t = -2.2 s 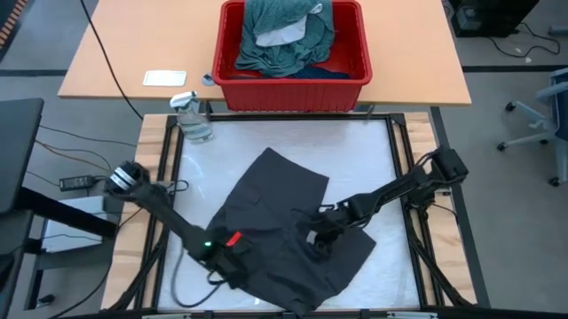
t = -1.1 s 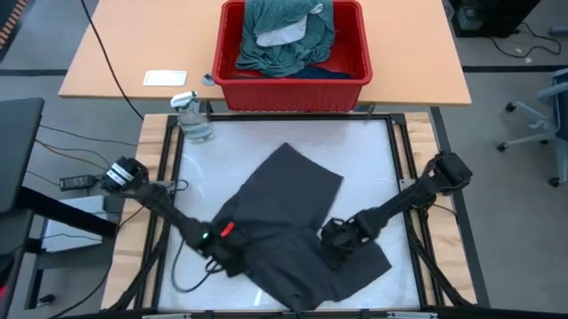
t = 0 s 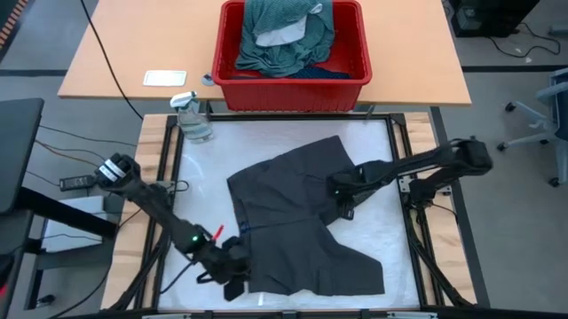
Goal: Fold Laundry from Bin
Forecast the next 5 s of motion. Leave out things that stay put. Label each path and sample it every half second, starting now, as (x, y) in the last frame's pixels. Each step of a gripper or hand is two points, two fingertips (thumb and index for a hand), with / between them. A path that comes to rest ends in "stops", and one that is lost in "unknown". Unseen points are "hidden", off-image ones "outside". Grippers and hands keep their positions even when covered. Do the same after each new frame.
dark grey shorts: (300, 220) (300, 220) (300, 220) (300, 220) (299, 221) (295, 214) (288, 180) (280, 159) (278, 162) (287, 165) (294, 189)
robot's left gripper: (251, 273)/(252, 280) (254, 280)/(253, 289) (254, 274)/(253, 288) (252, 277)/(252, 278) (240, 276)/(240, 277) (225, 234)/(225, 234) (224, 172)/(224, 172) (217, 151)/(221, 151) (214, 166)/(221, 167) (221, 168)/(227, 171) (229, 197)/(234, 203)
robot's right gripper: (339, 202)/(341, 195) (347, 235)/(347, 226) (367, 283)/(365, 271) (369, 294)/(366, 281) (369, 296)/(369, 295) (353, 228)/(353, 227) (338, 150)/(338, 150) (320, 131)/(325, 126) (304, 156)/(309, 151) (317, 172)/(323, 168) (327, 223)/(332, 219)

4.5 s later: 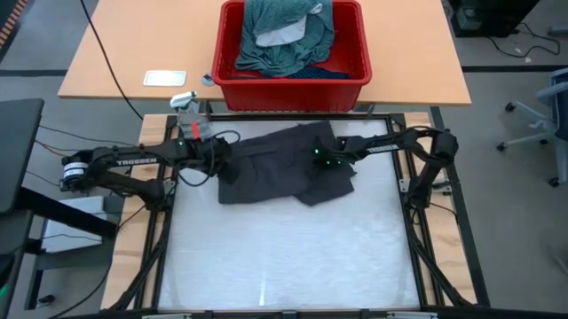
dark grey shorts: (287, 165) (294, 189) (299, 204) stops
robot's left gripper: (221, 168)/(227, 171) (229, 197)/(234, 203) (222, 189)/(227, 195) (219, 188)/(224, 194) (226, 188)/(230, 193) (243, 187)/(248, 192) (248, 165)/(256, 174) (252, 149)/(253, 161) (259, 153)/(258, 158) (253, 159)/(253, 161) (253, 154)/(253, 154)
robot's right gripper: (317, 172)/(323, 168) (327, 223)/(332, 219) (330, 211)/(336, 207) (323, 210)/(329, 207) (332, 198)/(336, 196) (338, 198)/(342, 194) (339, 206)/(343, 198) (348, 211)/(353, 203) (355, 208)/(361, 201) (354, 212)/(358, 208) (359, 208)/(359, 207)

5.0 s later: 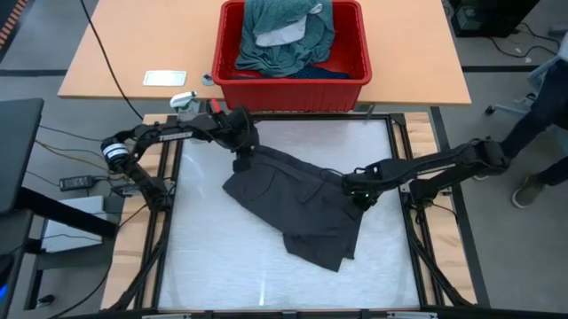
dark grey shorts: (299, 204) (307, 201) (309, 200) (309, 199) (315, 181) (323, 177) (325, 176) (319, 194) (311, 204) (311, 220) (311, 228)
robot's left gripper: (253, 154)/(253, 154) (258, 138)/(259, 139) (269, 156)/(268, 163) (265, 159)/(265, 159) (274, 133)/(274, 133) (279, 127)/(281, 130) (286, 139)/(288, 144) (278, 185)/(280, 191) (269, 179)/(271, 185) (256, 191)/(259, 196) (260, 165)/(267, 168)
robot's right gripper: (359, 208)/(359, 207) (369, 193)/(369, 193) (369, 190)/(369, 190) (371, 189)/(372, 189) (378, 169)/(378, 169) (384, 176)/(388, 175) (363, 178)/(368, 176) (363, 218)/(365, 217) (341, 216)/(342, 215) (342, 237)/(342, 237) (327, 179)/(333, 176)

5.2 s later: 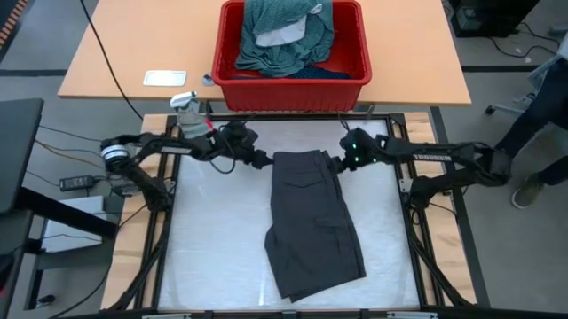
dark grey shorts: (311, 228) (311, 228) (312, 229) (314, 228) (304, 155) (307, 172) (310, 186) (308, 143) (308, 169) (310, 204) (315, 198)
robot's left gripper: (267, 159)/(274, 162) (273, 163)/(280, 165) (281, 166)/(284, 168) (286, 165)/(286, 165) (287, 116)/(287, 116) (294, 176)/(294, 176) (292, 146)/(292, 146) (288, 124)/(288, 124) (289, 205)/(289, 206) (292, 175)/(293, 175) (297, 169)/(297, 169)
robot's right gripper: (328, 169)/(337, 167) (321, 162)/(331, 162) (313, 166)/(318, 167) (314, 163)/(314, 163) (324, 111)/(325, 110) (332, 168)/(332, 167) (333, 142)/(333, 141) (341, 125)/(341, 124) (337, 208)/(337, 207) (336, 187)/(337, 186) (339, 172)/(340, 171)

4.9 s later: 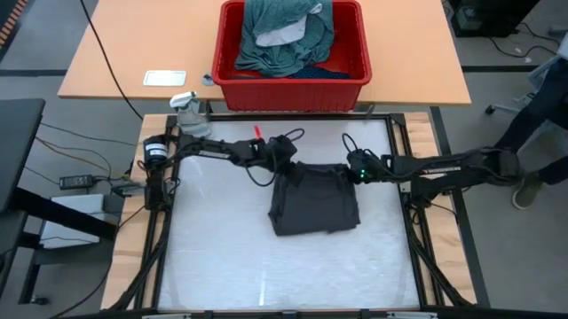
dark grey shorts: (315, 199) (314, 191) (310, 191) (306, 190) (302, 193) (284, 203) (258, 208) (247, 207) (234, 207) (222, 206) (222, 206)
robot's left gripper: (297, 170)/(297, 170) (293, 167)/(293, 167) (278, 155)/(284, 158) (296, 167)/(302, 172) (289, 185)/(294, 191) (270, 199)/(273, 207) (232, 201)/(234, 209) (251, 204)/(252, 212) (230, 216)/(230, 225) (218, 210)/(219, 219) (245, 157)/(249, 165)
robot's right gripper: (339, 175)/(340, 174) (339, 162)/(345, 161) (330, 176)/(334, 173) (324, 171)/(327, 168) (330, 162)/(333, 159) (328, 170)/(330, 169) (316, 192)/(319, 191) (310, 197)/(313, 195) (315, 200)/(317, 198) (317, 208)/(319, 207) (315, 168)/(316, 167)

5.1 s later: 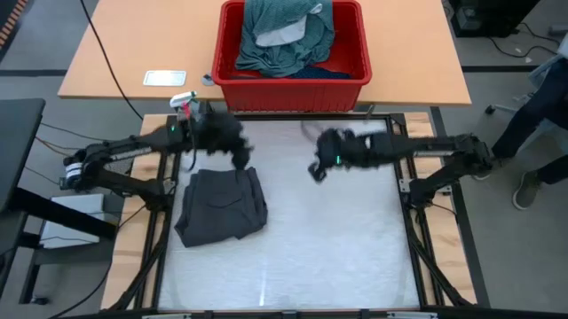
red plastic bin: (291, 55) (291, 55) (291, 55) (291, 55) (291, 55) (291, 55) (291, 55) (293, 63) (297, 79) (294, 82) (294, 83)
teal garment: (285, 35) (285, 35) (285, 35) (285, 35) (285, 35) (285, 35) (285, 35) (287, 40) (291, 55) stops
navy dotted garment: (319, 74) (319, 74) (319, 74) (319, 74) (319, 74) (319, 74) (319, 76) (321, 86) (324, 104) (322, 108) (322, 111)
dark slate folded garment: (251, 81) (251, 81) (251, 81) (251, 81) (251, 81) (251, 81) (251, 82) (252, 92) (254, 107) (252, 112) (253, 114)
hand on the left: outside outside (241, 285)/(225, 266) (221, 281)/(204, 260) (201, 276)/(182, 253) (188, 271)/(169, 248) (189, 275)/(170, 254) (190, 296)/(173, 275) (186, 316)/(172, 296) outside (246, 287)/(233, 270)
hand on the right: outside outside (390, 288)/(410, 273) (392, 289)/(414, 274) (394, 289)/(418, 276) (396, 290)/(420, 277) (396, 294)/(419, 281) (394, 300)/(415, 287) outside outside outside
robot's left gripper: (249, 139)/(254, 146) (264, 73)/(271, 79) (259, 59)/(266, 64) (221, 51)/(233, 52) (208, 59)/(223, 58) (211, 64)/(225, 63) (216, 70)/(223, 71) (219, 91)/(225, 91) (217, 99)/(224, 101) (207, 76)/(216, 80) (260, 61)/(266, 70)
robot's right gripper: (316, 151)/(318, 150) (328, 83)/(330, 82) (361, 57)/(363, 57) (370, 58)/(381, 61) (362, 66)/(376, 71) (361, 73)/(373, 77) (361, 77)/(367, 79) (363, 93)/(369, 94) (372, 107)/(379, 107) (376, 99)/(389, 97) (362, 98)/(373, 95)

